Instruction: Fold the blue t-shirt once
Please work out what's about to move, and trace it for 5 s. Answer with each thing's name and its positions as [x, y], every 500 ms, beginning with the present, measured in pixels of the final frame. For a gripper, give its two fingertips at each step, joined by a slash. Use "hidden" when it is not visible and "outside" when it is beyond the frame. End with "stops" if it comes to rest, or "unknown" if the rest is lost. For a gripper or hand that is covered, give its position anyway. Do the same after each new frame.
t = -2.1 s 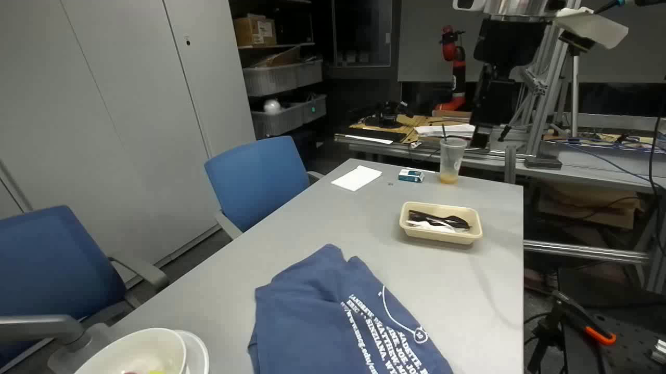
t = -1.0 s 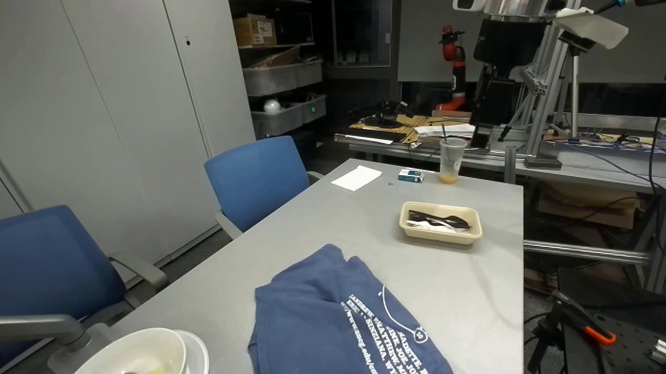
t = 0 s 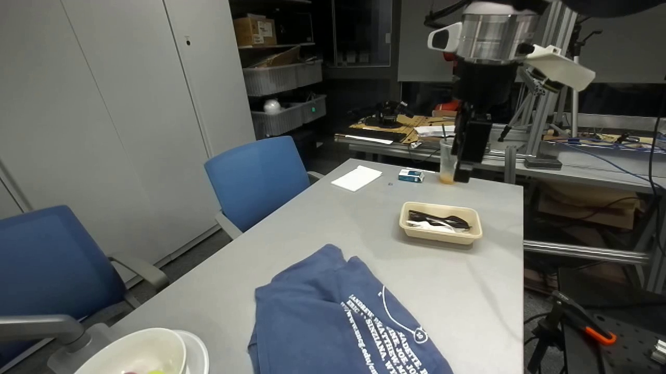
gripper: [457, 153]/[460, 178] [431, 207]/[439, 239] [422, 275]/[442, 327] [423, 290]/[445, 345] [436, 330]/outside [435, 368]/outside outside outside outside outside outside

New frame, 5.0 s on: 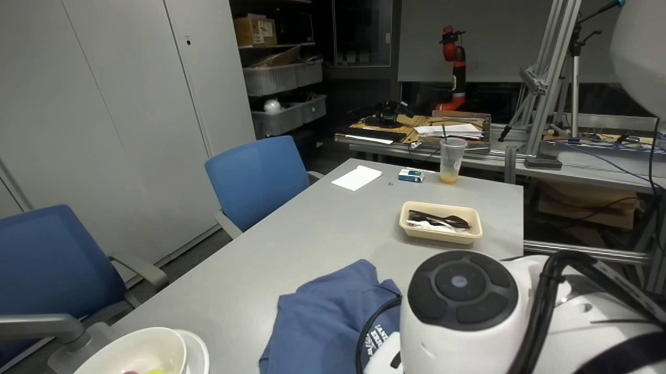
blue t-shirt with white print: [359, 347] [355, 342] [356, 330] stops
gripper: outside outside [400, 302]/[400, 308] [403, 275]/[401, 293] [398, 261]/[393, 303] [382, 267]/[377, 313] [364, 266]/[362, 310] [350, 260]/[349, 303] [339, 235]/[336, 275] [339, 229]/[333, 269] [345, 253]/[335, 294]

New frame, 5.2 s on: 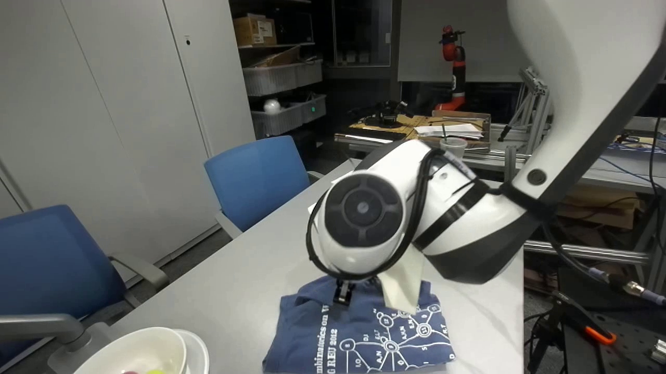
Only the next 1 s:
gripper: [353, 250]/[342, 292] [388, 261]/[381, 305] [415, 286]/[412, 338]

